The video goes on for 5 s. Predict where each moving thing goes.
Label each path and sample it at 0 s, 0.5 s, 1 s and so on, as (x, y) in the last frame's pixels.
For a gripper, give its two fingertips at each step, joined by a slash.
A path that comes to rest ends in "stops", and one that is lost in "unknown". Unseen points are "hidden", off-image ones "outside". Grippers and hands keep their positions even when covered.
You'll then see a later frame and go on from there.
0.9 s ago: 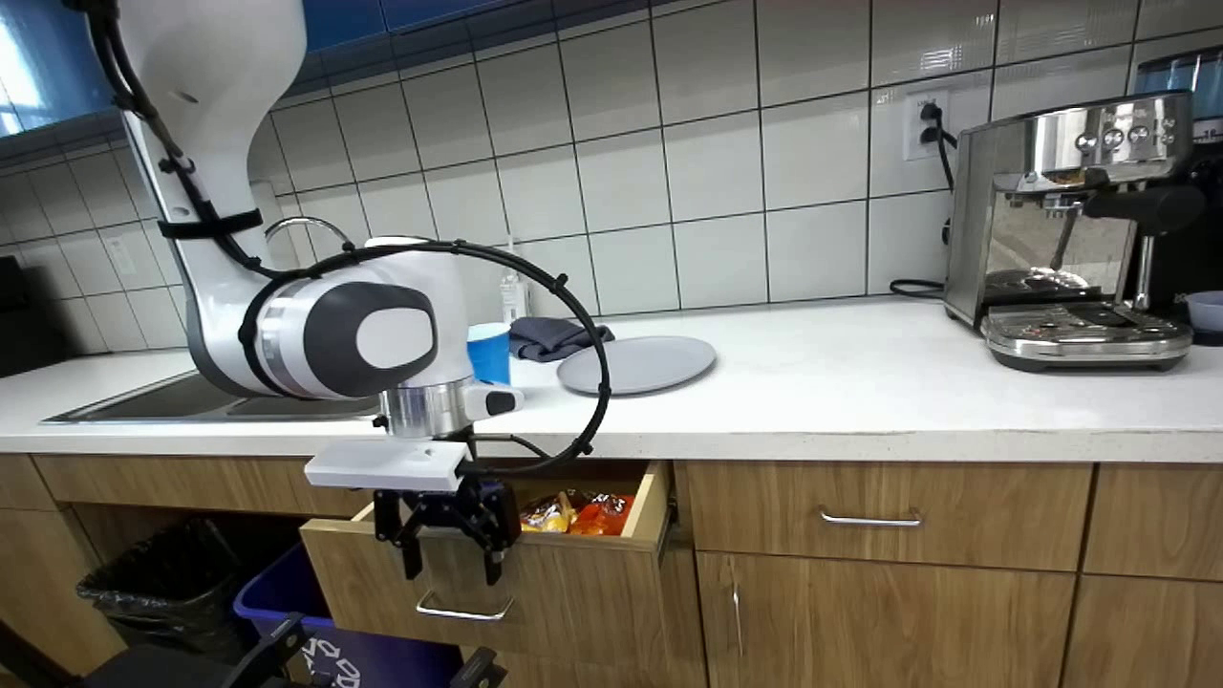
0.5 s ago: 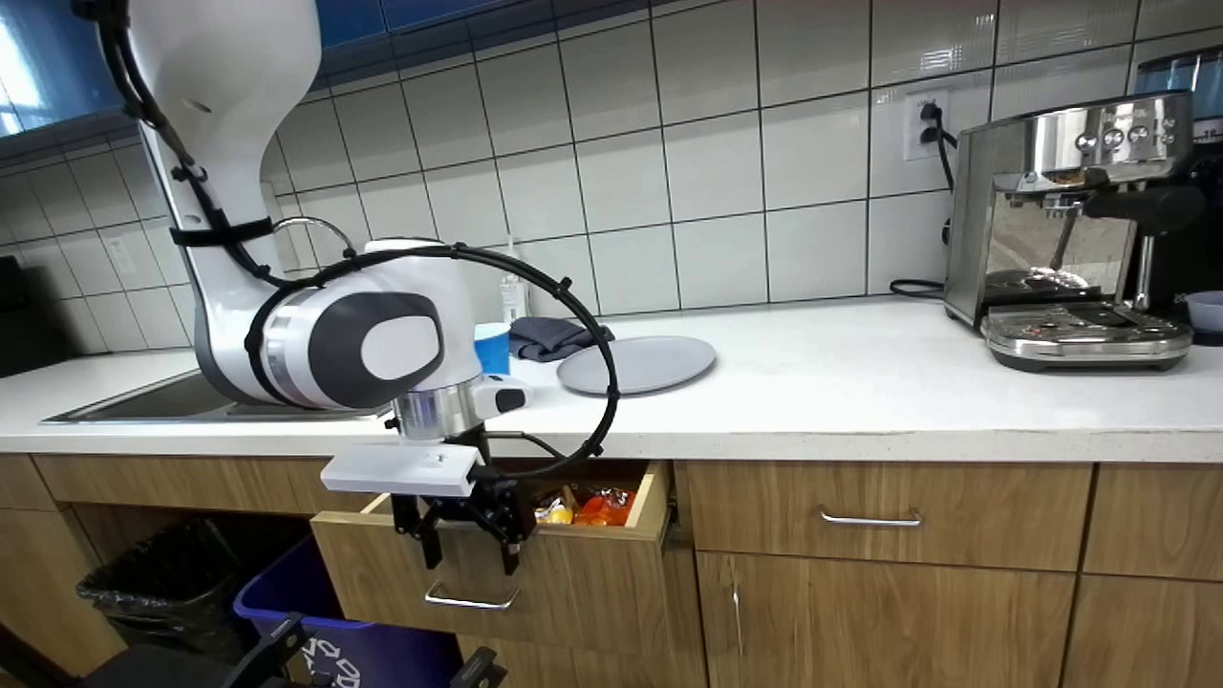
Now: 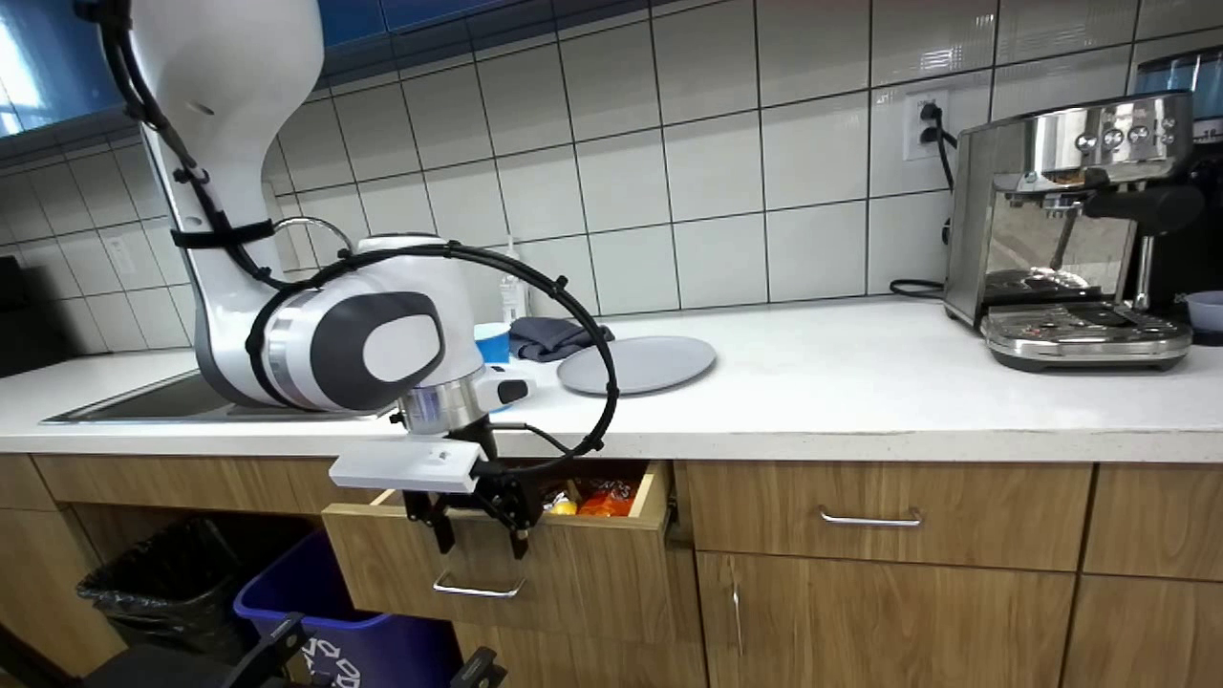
wooden drawer with metal handle: (506, 556) (510, 553) (516, 543) (522, 533) (527, 527) (531, 523) stops
gripper: (519, 552)/(448, 550) (523, 544)/(454, 542) (536, 526)/(468, 526) (549, 507)/(483, 509) (556, 496)/(492, 499) (560, 486)/(497, 490) (554, 479)/(491, 483) (533, 475)/(467, 482) (535, 478)/(468, 484) (519, 466)/(452, 471) (500, 435)/(435, 439)

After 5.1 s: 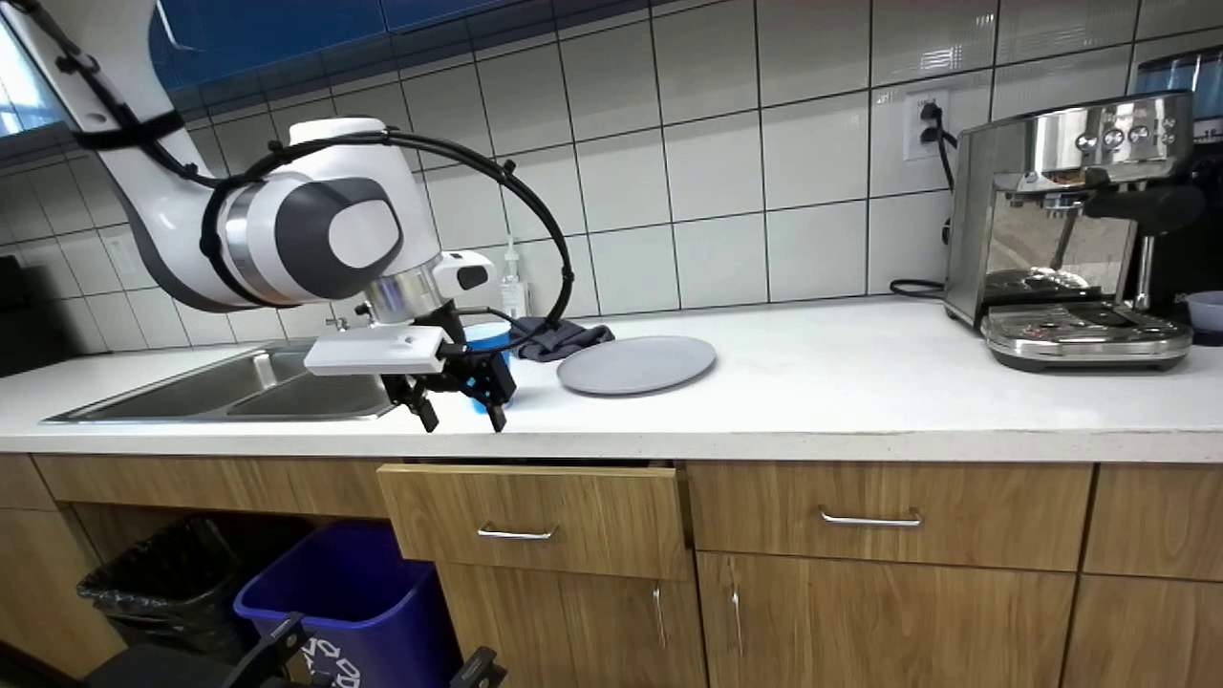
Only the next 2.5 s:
gripper: (499, 425)/(434, 429) (498, 394)/(433, 397) (505, 379)/(436, 380) stops

